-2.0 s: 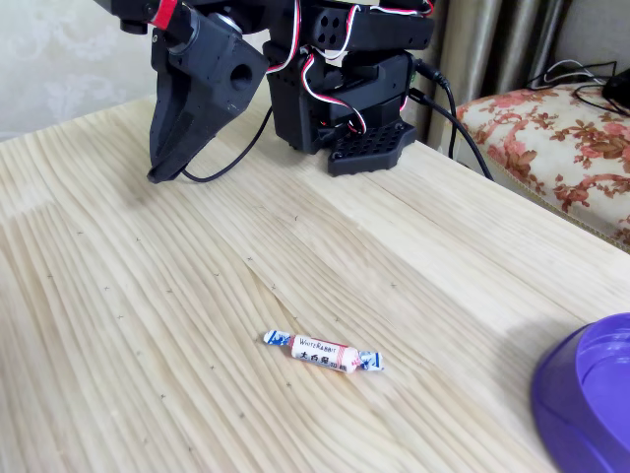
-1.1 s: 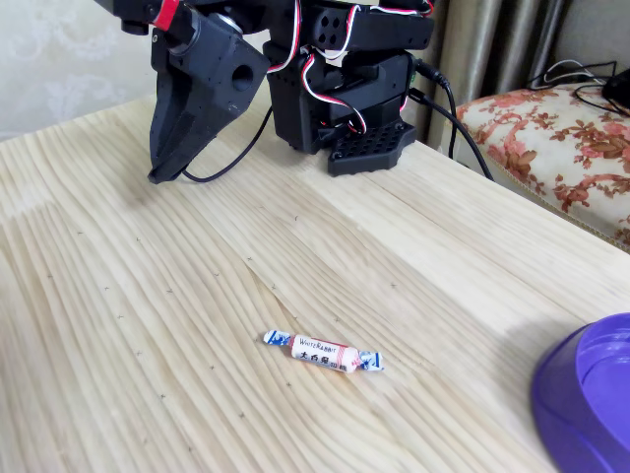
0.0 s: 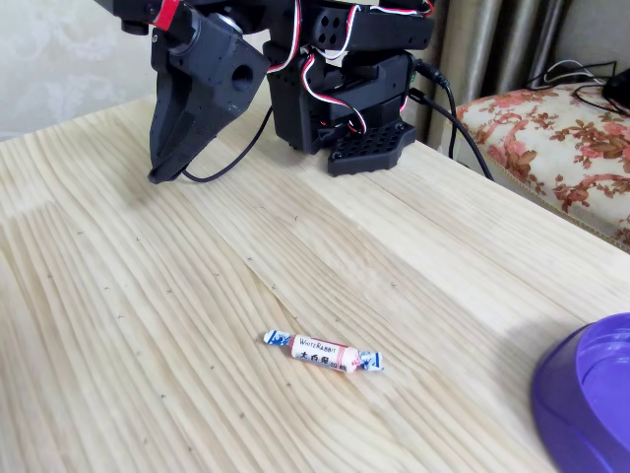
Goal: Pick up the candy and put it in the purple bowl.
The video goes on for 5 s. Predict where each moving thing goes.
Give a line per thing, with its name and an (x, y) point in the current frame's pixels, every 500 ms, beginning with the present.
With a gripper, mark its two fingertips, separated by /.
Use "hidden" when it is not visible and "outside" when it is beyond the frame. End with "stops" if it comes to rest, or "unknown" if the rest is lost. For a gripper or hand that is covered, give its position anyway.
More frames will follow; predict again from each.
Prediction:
black robot gripper: (154, 169)/(154, 179) (124, 138)/(125, 153) (94, 108)/(96, 126) (158, 143)/(164, 156) (222, 177)/(231, 187) (276, 215)/(288, 218) (285, 270)/(301, 251) (295, 324)/(314, 285) (312, 343)/(324, 293) (316, 368)/(324, 314) (316, 381)/(323, 329)

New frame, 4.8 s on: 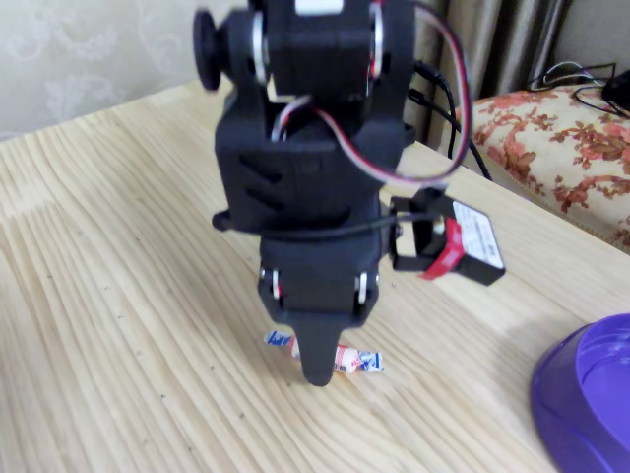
White Rabbit wrapped candy: (324, 353) (324, 353) (324, 353) (325, 354) (325, 354) (368, 320) (473, 235) (579, 149) (595, 214) (611, 279) (624, 340)
black robot gripper: (318, 382)/(325, 326) (313, 378)/(321, 334) (307, 374)/(317, 342) (311, 375)/(319, 345) (315, 376)/(322, 349) (356, 340)/(367, 315) (454, 251)/(478, 226) (552, 161)/(589, 136) outside outside outside

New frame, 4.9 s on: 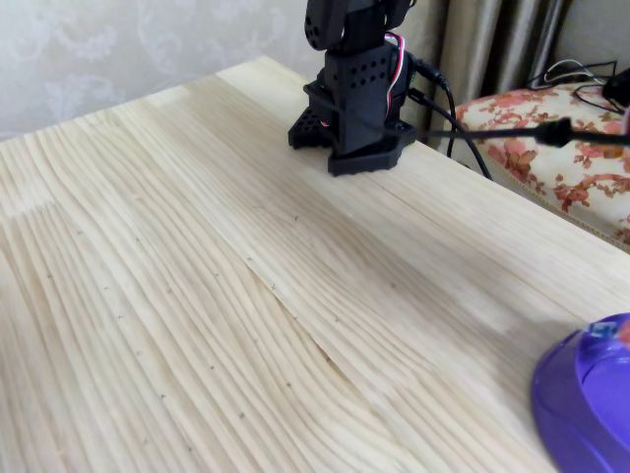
White Rabbit wrapped candy: (624, 331) (625, 375) (626, 419) (626, 437) stops
black robot gripper: outside outside outside outside outside (72, 56)/(77, 73) (107, 100)/(110, 115) (143, 146)/(145, 158) (148, 155)/(150, 167) (153, 165)/(155, 176) (157, 172)/(159, 183)

